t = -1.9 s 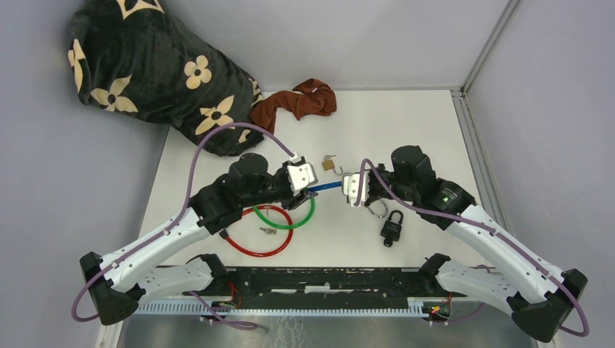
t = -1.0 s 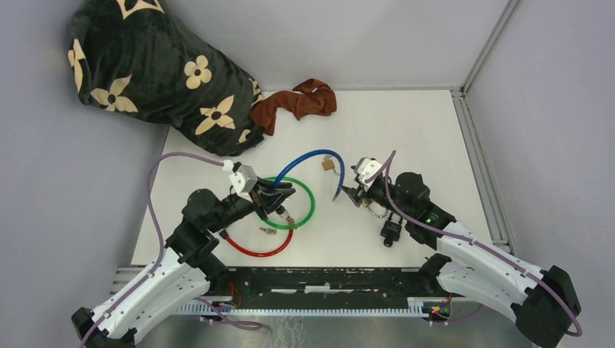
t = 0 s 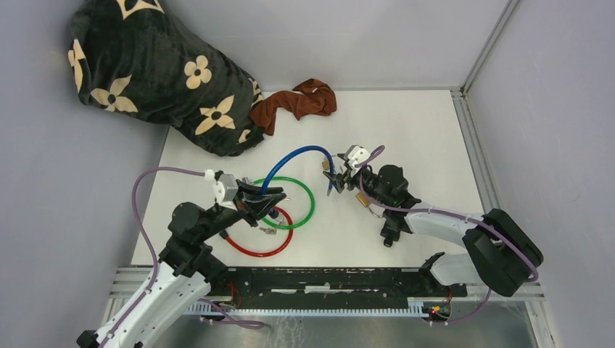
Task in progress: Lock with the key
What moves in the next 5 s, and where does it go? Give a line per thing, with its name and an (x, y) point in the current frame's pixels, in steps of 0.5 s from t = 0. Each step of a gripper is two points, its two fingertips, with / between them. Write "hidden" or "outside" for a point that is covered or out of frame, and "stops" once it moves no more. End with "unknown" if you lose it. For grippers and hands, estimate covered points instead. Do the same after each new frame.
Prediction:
blue cable lock: (296, 171) (296, 171) (303, 171) (310, 167) (307, 161) (279, 164) (225, 177) (219, 174) (217, 173) stops
silver keys of blue lock: (279, 218) (277, 220) (288, 226) (298, 224) (294, 207) (285, 197) (260, 180) (264, 183) stops
robot's left gripper: (284, 189)/(285, 191) (285, 192)/(286, 194) (283, 199)/(286, 202) (288, 199)/(291, 205) (286, 191)/(292, 197) (269, 176)/(270, 177) (229, 174)/(230, 175) stops
robot's right gripper: (324, 171)/(337, 155) (319, 162)/(322, 159) (329, 150)/(331, 148) (338, 156)/(340, 154) (341, 150)/(343, 148) (312, 156)/(313, 153) (248, 160)/(249, 155) (238, 154)/(239, 150) (235, 151)/(236, 147) (235, 156)/(236, 152) (233, 158)/(235, 154)

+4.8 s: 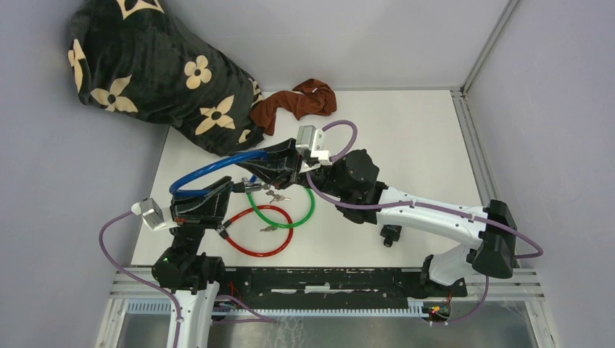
blue cable lock: (216, 174) (209, 181) (205, 181) (205, 179) (198, 175) (193, 171) (191, 167) stops
robot's right gripper: (235, 158)/(236, 154) (233, 166)/(235, 160) (232, 187)/(234, 170) (245, 178)/(246, 172) (239, 176)/(239, 173) (234, 175)/(235, 172) (244, 198)/(243, 179) (265, 201)/(263, 183) (260, 192)/(259, 191) (262, 180)/(262, 178) (262, 175)/(263, 174)

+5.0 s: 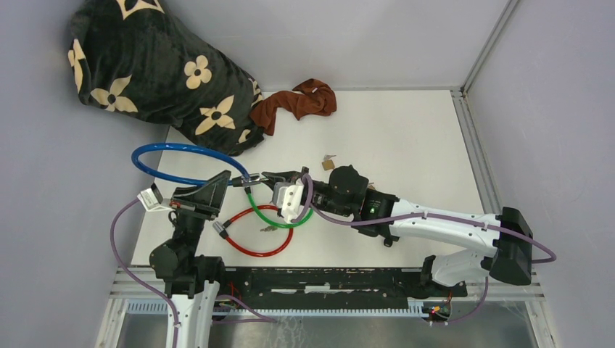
blue cable lock: (190, 165) (203, 149) (207, 156) (208, 159) (208, 166) (209, 164) (211, 168) (212, 170) (222, 168) stops
silver keys of blue lock: (268, 179) (269, 184) (269, 185) (267, 186) (266, 186) (268, 187) (270, 188) (270, 187) (272, 190) stops
robot's left gripper: (228, 170)/(228, 171) (229, 171)/(229, 171) (231, 173)/(231, 173) (231, 173)/(232, 174) (230, 173)/(230, 174) (231, 173)/(231, 174) (235, 174)/(236, 175) stops
robot's right gripper: (262, 175)/(263, 174) (266, 191)/(266, 176) (271, 196)/(269, 177) (268, 191)/(268, 184) (267, 181)/(267, 181) (266, 192)/(268, 170) (258, 172)/(258, 171) (260, 168)/(260, 168) (270, 182)/(273, 163) (272, 195)/(273, 178) (268, 188)/(268, 186)

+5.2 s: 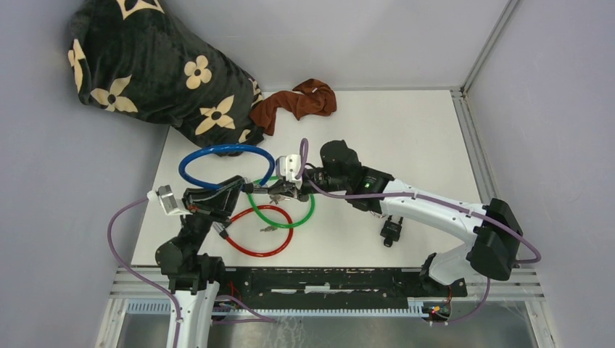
blue cable lock: (227, 168) (227, 165) (275, 184) (331, 217) (343, 232) (345, 239) (345, 242) stops
silver keys of blue lock: (273, 191) (322, 202) (360, 170) (364, 174) (352, 194) (348, 216) (347, 238) (347, 250) stops
large brass padlock: (371, 200) (371, 200) (371, 200) (371, 200) (371, 200) (371, 200) (371, 200) (367, 200) (360, 199) (353, 199) (332, 211)
robot's left gripper: (239, 175)/(240, 176) (239, 175)/(240, 176) (258, 182)/(259, 183) (313, 197)/(313, 198) (334, 205)/(334, 207) (322, 219)/(314, 231) (317, 217)/(305, 241) (297, 200)/(305, 228) (294, 206)/(302, 227) (298, 207)/(306, 216) (300, 208)/(312, 216)
robot's right gripper: (270, 188)/(270, 188) (321, 194)/(321, 194) (361, 167)/(361, 167) (366, 175)/(366, 175) (356, 188)/(356, 188) (342, 245)/(342, 245) (343, 223)/(350, 212) (363, 202)/(381, 186) (364, 202)/(372, 194) (353, 202)/(362, 187) (322, 221)/(325, 202)

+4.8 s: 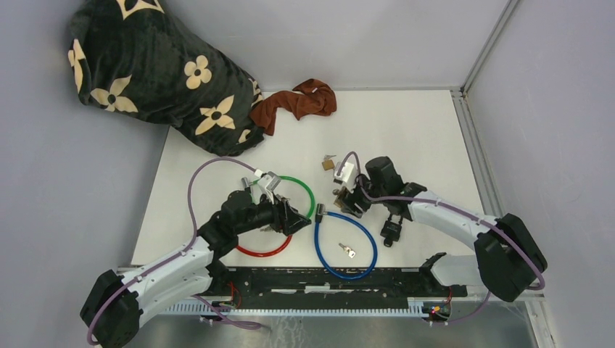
large brass padlock: (346, 203) (318, 218) (303, 220) (299, 207) (296, 206) (293, 206) (291, 205) (291, 206) (290, 207) (283, 210) (284, 210)
robot's left gripper: (299, 211)/(310, 220) (301, 210)/(311, 217) (304, 213)/(306, 214) (293, 203)/(295, 205) (285, 200)/(287, 202) (287, 203)/(288, 206) (284, 199)/(286, 202) (284, 202)/(286, 206) stops
robot's right gripper: (342, 208)/(349, 191) (315, 226)/(316, 205) (306, 226)/(305, 205) (315, 213)/(316, 196) (306, 209)/(307, 194) (303, 200)/(306, 183) (302, 199)/(302, 199) (306, 204)/(306, 204) (305, 202)/(305, 202) (295, 206)/(295, 206) (297, 214)/(295, 198)

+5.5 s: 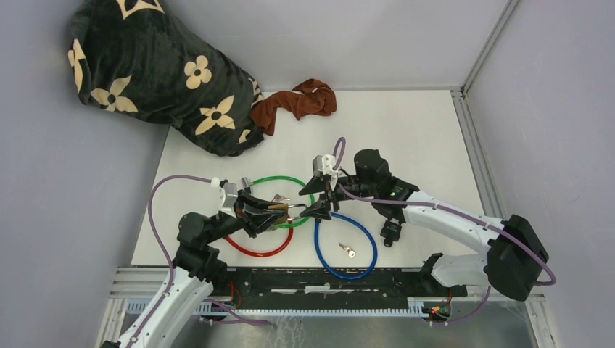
large brass padlock: (284, 211) (286, 208) (292, 206) (320, 184) (329, 170) (333, 167) (335, 163) (338, 160) (332, 178) (323, 204) (323, 206)
robot's left gripper: (285, 205)/(286, 209) (285, 205)/(286, 209) (274, 185)/(285, 204) (290, 185)/(295, 194) (325, 184)/(328, 202) (322, 169)/(325, 181) (326, 170)/(328, 180) (332, 174)/(332, 174) (329, 180)/(329, 180) (315, 201)/(315, 201) (314, 201)/(314, 201)
robot's right gripper: (300, 213)/(299, 194) (295, 211)/(295, 211) (304, 211)/(304, 210) (326, 202)/(326, 202) (328, 177)/(328, 177) (331, 174)/(331, 174) (332, 173)/(332, 173) (333, 169)/(333, 170) (338, 178)/(340, 183) (336, 204)/(345, 200) (329, 213)/(330, 183)

